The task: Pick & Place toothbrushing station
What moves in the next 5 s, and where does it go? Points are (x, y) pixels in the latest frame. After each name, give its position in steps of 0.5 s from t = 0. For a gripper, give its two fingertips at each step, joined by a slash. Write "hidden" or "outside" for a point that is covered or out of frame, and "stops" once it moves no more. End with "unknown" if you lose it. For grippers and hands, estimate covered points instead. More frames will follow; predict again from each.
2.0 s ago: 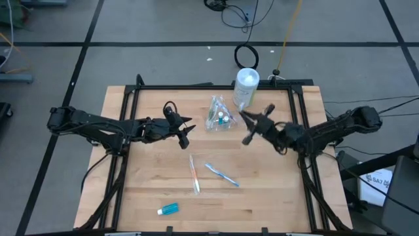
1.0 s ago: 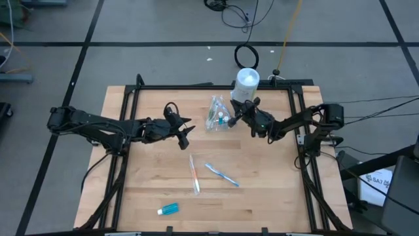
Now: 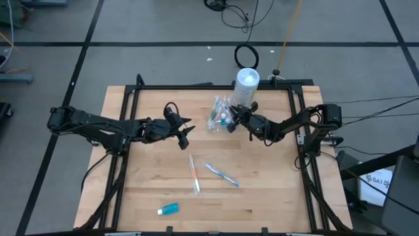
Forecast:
wrapped orange toothbrush: (194, 174) (194, 174) (194, 174) (194, 174) (194, 174) (194, 174) (194, 174) (195, 174) (194, 173) (192, 170) (190, 164)
robot's left gripper: (192, 120)/(195, 126) (193, 128)/(196, 135) (193, 148)/(194, 155) (199, 158)/(200, 166) (212, 161)/(212, 169) (211, 166)/(210, 174) (200, 164)/(201, 171) (187, 160)/(192, 164) (191, 156)/(196, 160) (191, 156)/(194, 159) (193, 154)/(195, 155)
robot's right gripper: (229, 108)/(230, 107) (231, 106)/(235, 102) (233, 114)/(236, 109) (229, 128)/(231, 122) (230, 123)/(233, 118) stops

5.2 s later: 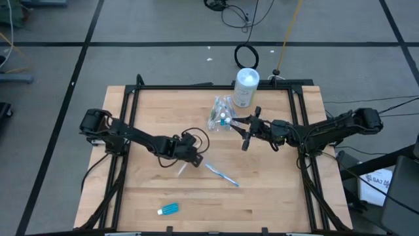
wrapped orange toothbrush: (189, 161) (198, 137) (208, 111) (212, 109) (215, 111) stops
robot's left gripper: (196, 149)/(196, 150) (204, 117)/(205, 118) (211, 101)/(211, 102) (214, 101)/(214, 101) (216, 105)/(217, 105) (215, 111)/(216, 112) (215, 114)/(217, 116) (205, 122)/(209, 130) (187, 173)/(187, 183) (167, 196)/(167, 207) (162, 209)/(162, 219)

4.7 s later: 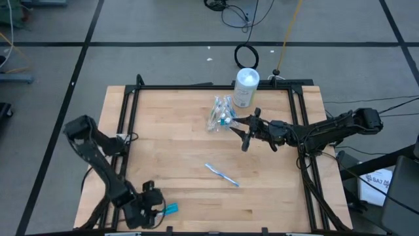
small blue mouthwash bottle: (168, 209) (168, 209) (168, 209) (168, 209) (180, 191) (191, 174) (200, 158) (209, 142) stops
robot's left gripper: (163, 202)/(163, 212) (162, 208)/(163, 217) (161, 207)/(161, 217) (160, 208)/(161, 215) (165, 203)/(165, 208) (189, 169)/(188, 173) (205, 143)/(203, 144) (206, 135)/(204, 136) stops
robot's right gripper: (230, 126)/(233, 120) (230, 126)/(233, 119) (230, 126)/(233, 119) (230, 126)/(233, 119) (230, 125)/(233, 118) (228, 139)/(229, 131) (226, 142)/(227, 134) (215, 141)/(216, 135) (205, 142)/(207, 136) stops

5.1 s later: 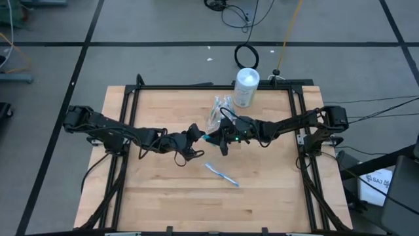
small blue mouthwash bottle: (209, 140) (208, 139) (213, 132) (226, 125) (231, 121) (229, 122) (227, 127) (226, 130) stops
robot's left gripper: (205, 132)/(203, 135) (206, 130)/(202, 135) (203, 128)/(201, 135) (191, 112)/(195, 123) (200, 115)/(203, 126) (212, 123)/(214, 132) (217, 121)/(217, 131) (222, 122)/(221, 132) (223, 126)/(222, 136) stops
robot's right gripper: (206, 140)/(207, 138) (206, 140)/(207, 138) (213, 135)/(214, 132) (225, 127)/(227, 124) (231, 124)/(232, 121) (229, 126)/(230, 122) (226, 131)/(227, 127) (226, 134)/(226, 130) stops

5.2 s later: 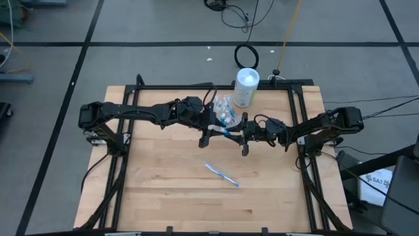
small blue mouthwash bottle: (225, 132) (225, 131) (225, 130) (225, 128) (225, 126) (226, 123) (226, 122) (224, 121) stops
robot's left gripper: (225, 127)/(224, 134) (224, 126)/(223, 133) (223, 127)/(222, 133) (223, 127)/(222, 132) (220, 123)/(220, 127) (221, 118)/(222, 123) (220, 117)/(221, 121) (217, 118)/(217, 122) (218, 116)/(218, 124) (210, 119)/(210, 126) (193, 127)/(192, 134)
robot's right gripper: (224, 134)/(224, 130) (224, 134)/(224, 130) (224, 134)/(224, 130) (224, 134)/(224, 130) (225, 131)/(227, 123) (236, 125)/(239, 117) (236, 125)/(239, 117) (237, 125)/(239, 118) (237, 125)/(239, 118) (235, 132)/(236, 125) (221, 154)/(221, 145)

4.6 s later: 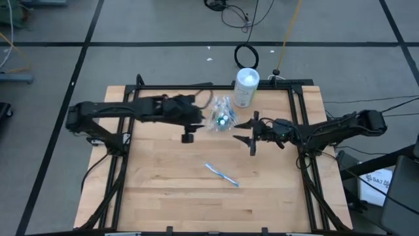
wrapped blue toothbrush: (222, 174) (222, 174) (222, 174) (222, 174) (221, 164) (222, 133) (230, 113) (233, 102) (228, 104) (228, 110) (228, 112)
robot's left gripper: (206, 118)/(206, 125) (194, 129)/(193, 136) (192, 133)/(192, 139) stops
robot's right gripper: (234, 135)/(235, 127) (217, 159)/(217, 150) (212, 175)/(213, 167) (213, 172)/(215, 166) (214, 165)/(214, 165) (220, 128)/(220, 127) (235, 102)/(236, 102) (232, 96)/(232, 96) (227, 101)/(228, 101) (229, 107)/(229, 107) (228, 110)/(228, 110)

